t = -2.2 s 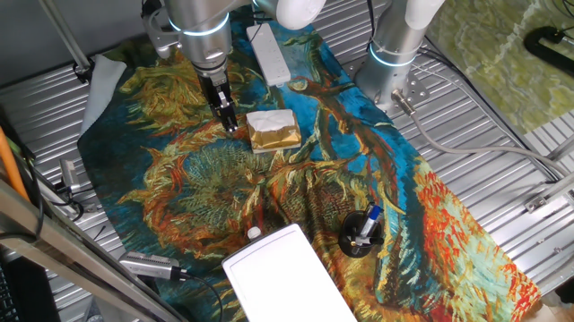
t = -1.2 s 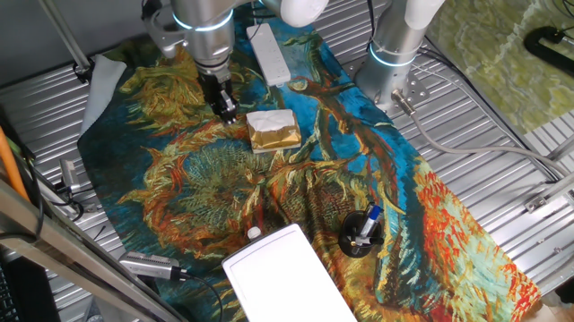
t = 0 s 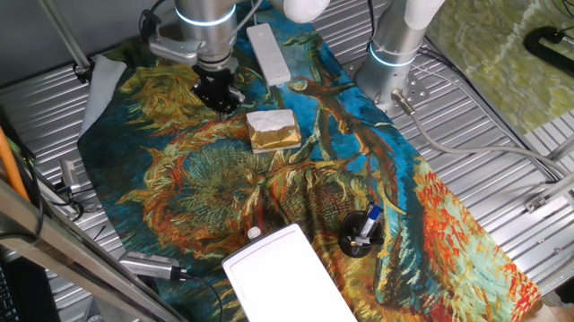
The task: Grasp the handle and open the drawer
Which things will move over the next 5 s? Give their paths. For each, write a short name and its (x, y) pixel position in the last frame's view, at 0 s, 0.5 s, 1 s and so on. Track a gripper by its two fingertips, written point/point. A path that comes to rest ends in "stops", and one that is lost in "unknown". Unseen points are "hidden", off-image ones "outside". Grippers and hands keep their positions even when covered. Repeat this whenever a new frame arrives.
gripper: (223, 118)/(223, 118) (216, 121)/(216, 121) (202, 128)/(202, 128) (198, 142)/(198, 142) (205, 153)/(205, 153) (210, 161)/(206, 162) (217, 167)/(209, 169) (215, 173)/(207, 175) (215, 172)/(208, 174) stops

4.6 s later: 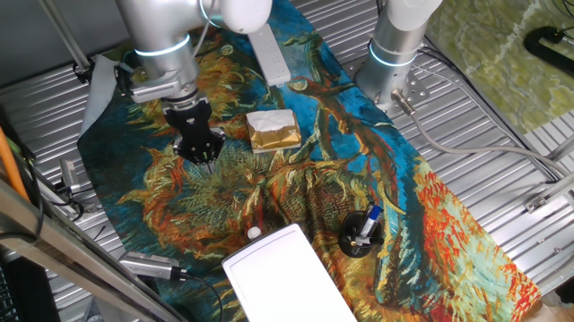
gripper: (211, 173)/(211, 173) (212, 172)/(212, 172) (211, 172)/(211, 172) (212, 172)/(212, 172) (216, 185)/(209, 188) (225, 211)/(217, 215) (231, 225)/(223, 229) (240, 233)/(232, 236) (245, 239)/(237, 242) (248, 238)/(241, 241) (256, 234)/(244, 239)

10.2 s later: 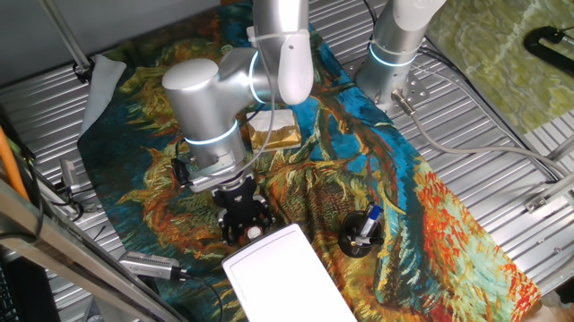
gray plastic drawer: (270, 272) (270, 272) (270, 272) (270, 272) (270, 272) (268, 270) (266, 267) (265, 266) (264, 263) (263, 261) (262, 258)
gripper: (267, 240)/(244, 251) (264, 243)/(248, 251) (261, 246)/(252, 250) (260, 246)/(252, 250) (260, 245)/(251, 249) (257, 242)/(249, 246) (253, 237)/(245, 241) (251, 234)/(243, 238) (250, 232)/(242, 236) (248, 228)/(241, 232) (247, 225)/(239, 229)

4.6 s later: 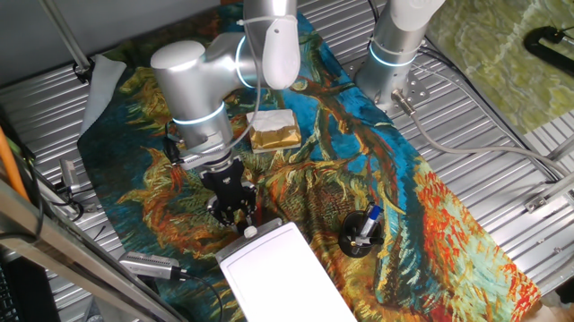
gray plastic drawer: (263, 260) (261, 257) (260, 254) (259, 252) stops
gripper: (248, 228)/(240, 233) (246, 224)/(239, 228) (245, 222)/(237, 226) (244, 220)/(236, 225) (243, 218)/(236, 223) (243, 217)/(235, 222) (242, 217)/(234, 222) (242, 217)/(234, 222) (242, 217)/(234, 221) (247, 213)/(229, 223) (251, 210)/(223, 227)

